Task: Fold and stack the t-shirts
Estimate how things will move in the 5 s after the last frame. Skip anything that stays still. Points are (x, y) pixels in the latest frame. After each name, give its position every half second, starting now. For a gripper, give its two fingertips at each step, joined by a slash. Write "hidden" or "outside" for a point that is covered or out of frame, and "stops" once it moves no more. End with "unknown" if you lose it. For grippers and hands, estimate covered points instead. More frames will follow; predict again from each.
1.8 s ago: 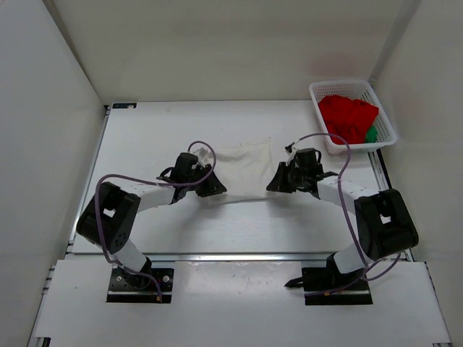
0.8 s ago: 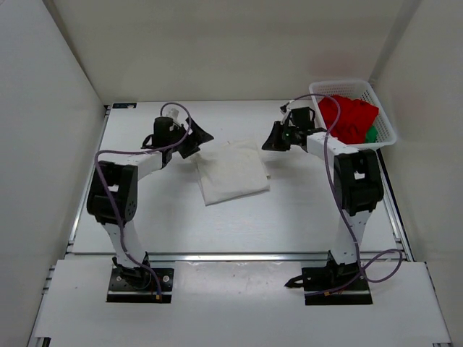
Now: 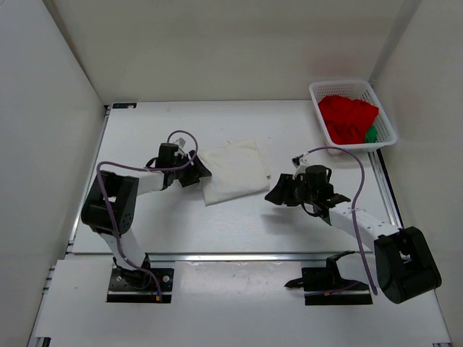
white t-shirt: (232, 171) (219, 151) (142, 135) (123, 125) stops
red t-shirt: (348, 119) (348, 119) (348, 119) (348, 119) (348, 119) (348, 119) (348, 119) (348, 119) (348, 119) (315, 92) (267, 136)
robot's left gripper: (200, 180)/(210, 174) (214, 152)/(214, 152) (117, 151)/(117, 151) (129, 137)/(131, 131) (138, 157)/(145, 140) (219, 183)/(225, 182) (224, 210)/(231, 211) (240, 225)/(247, 227) (237, 226)/(244, 228) (233, 217)/(240, 218) (183, 188)/(189, 183)
robot's right gripper: (265, 197)/(275, 197) (263, 199)/(271, 199) (257, 205)/(265, 205) (253, 200)/(262, 199) (263, 198)/(266, 198) (273, 176)/(276, 176) (297, 145)/(303, 146) (341, 120)/(350, 123) (349, 120)/(352, 122) (334, 86)/(336, 87) (303, 43)/(305, 42)

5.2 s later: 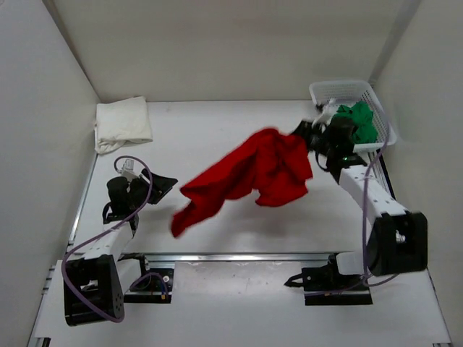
red t-shirt: (248, 176) (257, 205) (257, 205) (251, 197) (242, 179) (232, 171) (200, 173) (210, 181) (222, 183) (221, 180) (227, 165)
robot's left gripper: (171, 186)/(176, 180) (204, 193)/(214, 191) (226, 210)/(241, 215) (225, 189)/(225, 189) (199, 156)/(199, 156) (194, 123)/(194, 123) (162, 96)/(162, 96) (255, 146)/(256, 146) (194, 121)/(194, 121) (168, 138)/(168, 138) (175, 114)/(175, 114)
robot's right gripper: (279, 138)/(284, 139) (283, 173)/(287, 174) (296, 207)/(306, 209) (302, 216)/(308, 219) (297, 201)/(298, 202) (305, 154)/(307, 154) (314, 110)/(316, 109) (262, 189)/(264, 188) (260, 204)/(269, 203) (257, 210)/(259, 210) (283, 140)/(284, 140)

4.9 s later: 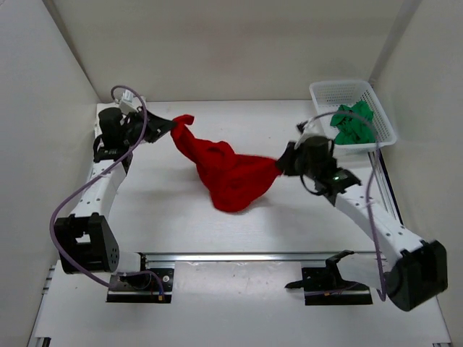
red t-shirt: (229, 168) (219, 152) (217, 182) (218, 180) (220, 179) stops
robot's left gripper: (175, 123)/(175, 123) (153, 100)/(153, 100) (167, 127)/(167, 127) (174, 132)/(187, 122) (177, 182)/(179, 181) (159, 201)/(160, 201) (176, 185)/(176, 185) (156, 201)/(160, 198) (160, 211)/(164, 206) (161, 203)/(161, 203) (148, 159)/(148, 159)
robot's right gripper: (275, 163)/(277, 163) (288, 146)/(290, 146) (297, 163)/(299, 163) (297, 157)/(299, 158) (296, 191)/(298, 192) (294, 195)/(295, 195) (289, 190)/(290, 191) (290, 191)/(291, 192) (287, 195)/(288, 195) (287, 194)/(288, 194) (293, 178)/(294, 178)

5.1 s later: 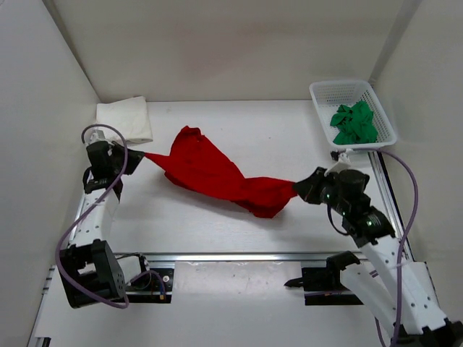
red t-shirt: (221, 175) (225, 182) (227, 186) (228, 184) (227, 180) (238, 161) (240, 161) (240, 138) (234, 105) (231, 156) (231, 176)
robot's left gripper: (144, 153)/(144, 153) (151, 160)/(151, 160) (162, 158)/(162, 158) (178, 167)/(178, 167) (178, 167)/(178, 167) (169, 112)/(169, 112) (139, 94)/(139, 94) (161, 91)/(161, 91) (122, 64)/(122, 64) (145, 179)/(145, 179) (148, 193)/(148, 193)
robot's right gripper: (293, 185)/(294, 185) (288, 229)/(292, 231) (288, 236)/(298, 240) (292, 237)/(300, 240) (289, 236)/(291, 236) (330, 138)/(332, 139) (336, 81)/(339, 81) (318, 71)/(319, 71) (341, 44)/(343, 45) (308, 212)/(310, 213) (299, 222)/(300, 223)

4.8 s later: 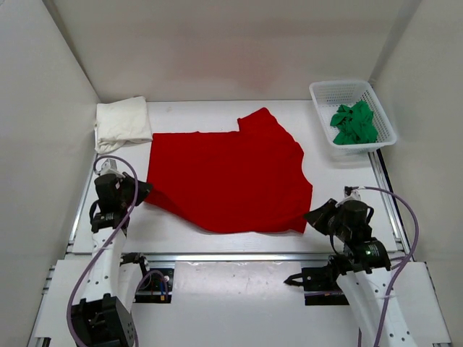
red t-shirt: (231, 176) (230, 176) (231, 166) (231, 163) (231, 163) (231, 163) (232, 163) (234, 165) (235, 171) stops
robot's left gripper: (150, 185)/(150, 185) (143, 192)/(143, 192) (143, 187)/(143, 187) (142, 178)/(143, 176) (150, 186)/(152, 181) (154, 209)/(159, 201) (158, 198)/(158, 198) (153, 195)/(153, 195) (153, 188)/(157, 184) (201, 194)/(203, 193) (199, 197)/(201, 196)
robot's right gripper: (304, 215)/(305, 216) (301, 207)/(303, 208) (299, 158)/(301, 159) (293, 149)/(295, 150) (306, 177)/(308, 178) (308, 201)/(316, 207) (308, 192)/(310, 193) (315, 209)/(316, 210) (310, 198)/(313, 199) (283, 195)/(284, 195) (276, 186)/(278, 187)

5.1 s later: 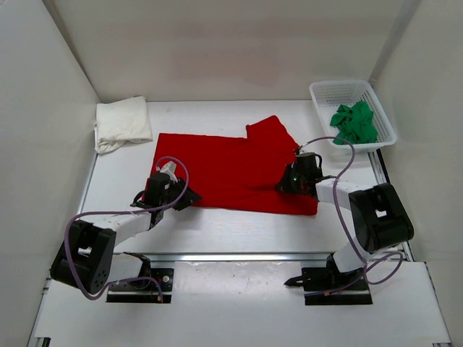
robot's left gripper: (199, 198)/(201, 197) (200, 199)/(202, 198) (207, 203)/(209, 203) (205, 203)/(207, 203) (207, 203)/(209, 202) (203, 216)/(206, 215) (200, 200)/(203, 198) (197, 197)/(200, 195) (176, 155)/(177, 153) (157, 140)/(163, 136) (157, 142)/(161, 140)
robot's right gripper: (276, 187)/(277, 188) (268, 151)/(269, 151) (270, 180)/(271, 180) (255, 165)/(256, 165) (265, 189)/(266, 189) (273, 213)/(275, 214) (262, 184)/(263, 185) (254, 184)/(256, 184) (261, 173)/(263, 173) (266, 190)/(268, 190) (265, 190)/(267, 190)

